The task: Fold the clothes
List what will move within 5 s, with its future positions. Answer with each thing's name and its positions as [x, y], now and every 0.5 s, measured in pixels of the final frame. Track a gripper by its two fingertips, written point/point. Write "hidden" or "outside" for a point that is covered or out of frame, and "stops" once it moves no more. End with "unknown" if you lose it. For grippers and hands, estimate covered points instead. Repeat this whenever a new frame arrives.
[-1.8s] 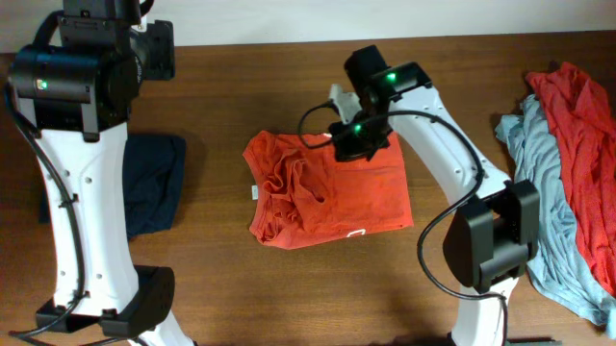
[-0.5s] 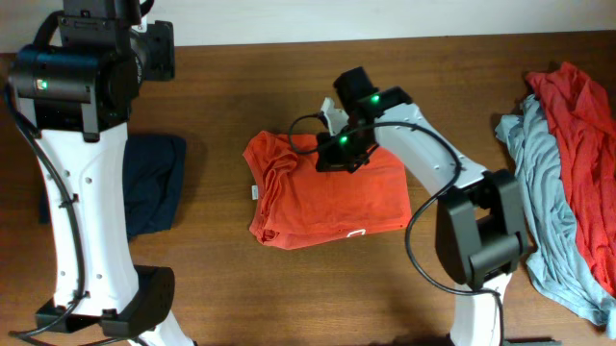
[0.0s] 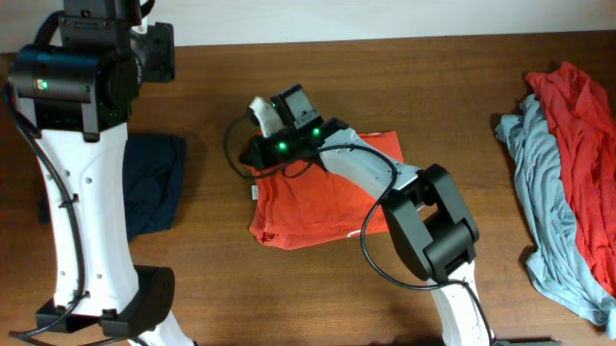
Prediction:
red soccer t-shirt: [327, 189] [327, 189] [327, 189] [327, 189] [327, 189] [327, 189] [333, 190] [342, 192] stops
robot's left gripper: [110, 42]/[160, 45] [151, 57]/[195, 63] [161, 70]/[203, 77] [183, 84]/[221, 91] [267, 146]/[281, 155] [268, 170]/[277, 177] [247, 163]/[263, 170] [250, 140]/[268, 147] [285, 191]/[297, 197] [290, 230]/[293, 231] [289, 233]/[292, 234]
robot's right gripper: [238, 157]/[238, 157] [316, 151]/[316, 151] [255, 183]/[255, 183] [293, 147]/[293, 147] [382, 180]/[382, 180] [387, 201]/[387, 201] [408, 216]/[408, 216] [408, 178]/[410, 178] [394, 166]/[396, 166] [384, 169]/[384, 169] [406, 140]/[406, 140]

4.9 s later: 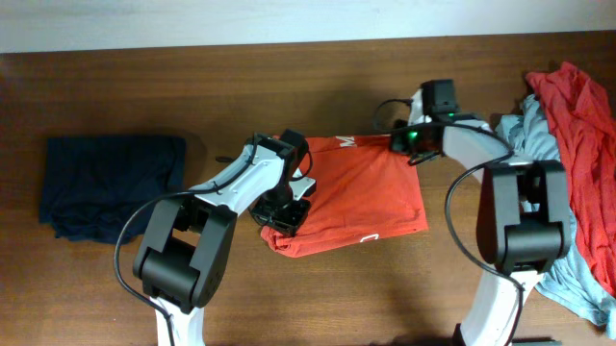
robot's left gripper: [289, 233]/[293, 234] [281, 222]/[288, 225] [297, 148]/[308, 154] [293, 172]/[300, 176] [254, 158]/[262, 161] [239, 108]/[253, 113] [152, 80]/[175, 84] [213, 138]/[231, 139] [258, 189]/[275, 190] stops
robot's right gripper: [395, 144]/[395, 144] [437, 132]/[437, 133] [413, 164]/[413, 164] [392, 222]/[392, 222] [406, 232]/[407, 232] [389, 187]/[406, 187] [432, 160]/[469, 160] [426, 169]/[464, 176] [413, 188]/[442, 193] [414, 188]/[432, 199] [390, 186]/[404, 195]

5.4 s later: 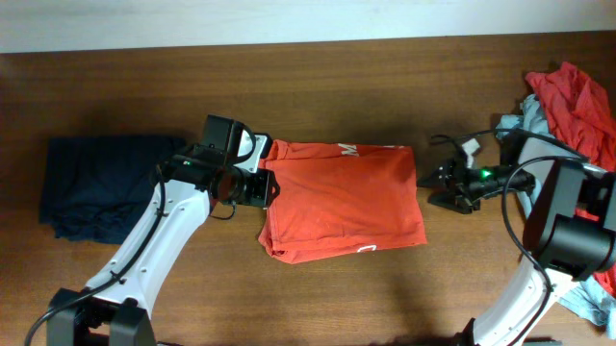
red soccer t-shirt: [342, 200] [334, 201] [367, 207] [399, 207] [374, 212] [349, 216] stops
robot's left gripper: [261, 186]/[278, 188] [262, 185]/[279, 187] [264, 185]/[281, 187] [265, 183]/[281, 186] [263, 183]/[279, 185] [262, 183]/[279, 185] [259, 180]/[276, 182] [261, 170]/[278, 173] [302, 175]/[312, 181] [290, 205]/[298, 210] [291, 166]/[301, 171]
robot's right gripper: [416, 185]/[429, 201] [378, 195]/[390, 205] [402, 213]/[402, 214] [476, 189]/[477, 189] [382, 187]/[386, 186] [330, 212]/[345, 208] [321, 231]/[332, 228] [337, 210]/[346, 207] [382, 221]/[382, 221] [397, 259]/[397, 259] [372, 214]/[373, 214]

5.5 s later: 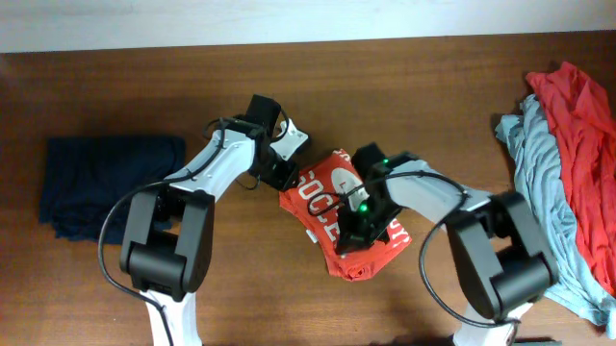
red soccer t-shirt: [346, 215] [347, 218] [348, 220] [348, 220] [352, 225] [358, 223] [363, 220] [363, 219] [366, 224] [368, 226] [325, 196]
robot's left gripper: [286, 175]/[296, 181] [272, 164]/[287, 172] [281, 146]/[306, 163] [291, 165]/[312, 183] [315, 190]/[327, 204] [319, 210]/[333, 222] [317, 204]/[339, 208] [282, 187]/[304, 182] [327, 218]/[349, 214] [333, 221]/[334, 221] [310, 201]/[312, 201]
robot's right gripper: [338, 252]/[338, 252] [349, 262]/[351, 261] [375, 227]/[386, 227] [388, 228]/[391, 228] [390, 236]/[390, 236] [402, 212]/[404, 213] [406, 213]/[408, 214] [407, 214]/[409, 214] [407, 214]/[409, 215] [408, 215]/[409, 215] [421, 198]/[422, 198]

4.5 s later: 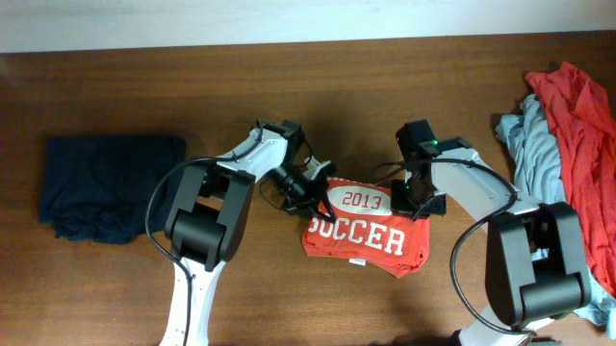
red soccer t-shirt: [368, 226] [325, 196] [282, 165] [229, 142] [161, 153] [125, 159] [105, 166] [102, 176] [103, 185] stops
robot's left gripper: [333, 221]/[334, 221] [310, 201]/[312, 201] [278, 170]/[280, 171] [213, 131]/[216, 130] [134, 147]/[137, 146] [73, 165]/[75, 164] [59, 173]/[62, 172] [27, 186]/[58, 174] [3, 154]/[25, 145] [112, 147]/[114, 146] [132, 159]/[136, 157]
robot's right gripper: [408, 215]/[409, 215] [421, 198]/[422, 198] [426, 176]/[426, 176] [426, 177]/[427, 177] [426, 176]/[427, 176] [426, 176]/[427, 176] [426, 176]/[427, 176] [427, 177]/[427, 177] [428, 180]/[429, 180] stops

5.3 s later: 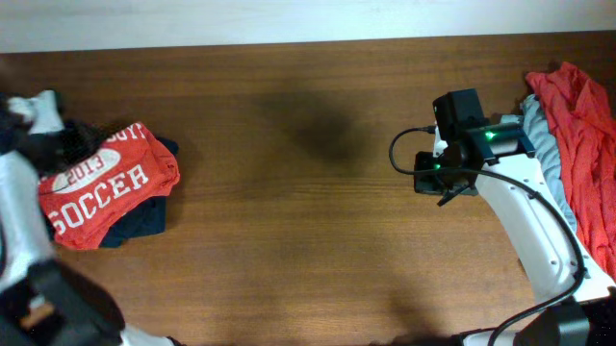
robot's left gripper: [80, 144]/[92, 137] [58, 195]/[65, 190] [68, 203]/[77, 195] [113, 151]/[126, 144] [145, 161]/[158, 156] [70, 84]/[108, 81] [85, 150]/[166, 171] [145, 178]/[202, 191] [139, 165]/[199, 181] stops
robot's right gripper: [429, 183]/[430, 183] [430, 185]/[430, 185] [430, 186]/[430, 186] [430, 187]/[431, 187] [430, 188]/[431, 188] [425, 162]/[435, 162] [475, 182]/[516, 179] [470, 210]/[536, 203] [470, 210]/[536, 203] [470, 210]/[535, 204] [491, 213]/[554, 223]

